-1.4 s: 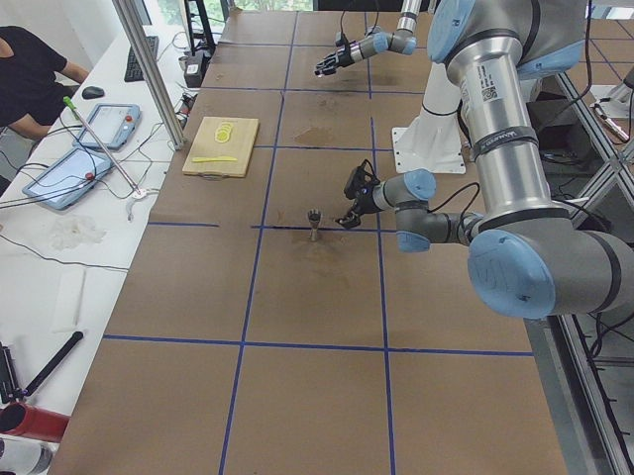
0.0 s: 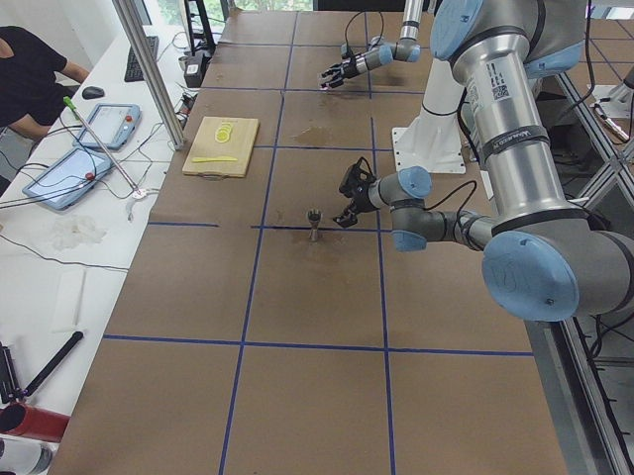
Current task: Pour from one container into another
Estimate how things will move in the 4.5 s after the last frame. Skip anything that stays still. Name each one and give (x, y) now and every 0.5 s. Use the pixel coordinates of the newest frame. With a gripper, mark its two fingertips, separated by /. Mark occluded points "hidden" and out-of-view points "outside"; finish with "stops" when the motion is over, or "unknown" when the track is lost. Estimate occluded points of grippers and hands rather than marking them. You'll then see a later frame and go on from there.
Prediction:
robot's left gripper: (335, 219)/(345, 197) (335, 219)/(346, 196) (338, 217)/(348, 194) (337, 213)/(349, 190) (333, 211)/(346, 188) (328, 212)/(341, 189) (297, 217)/(315, 197) (262, 244)/(283, 223) (231, 297)/(254, 270) (250, 346)/(263, 312)
robot's right gripper: (321, 86)/(321, 77) (323, 85)/(323, 74) (327, 79)/(326, 68) (336, 74)/(334, 63) (335, 65)/(333, 52) (330, 48)/(326, 35) (322, 32)/(317, 20) (314, 16)/(309, 7) (317, 9)/(315, 2) (318, 6)/outside

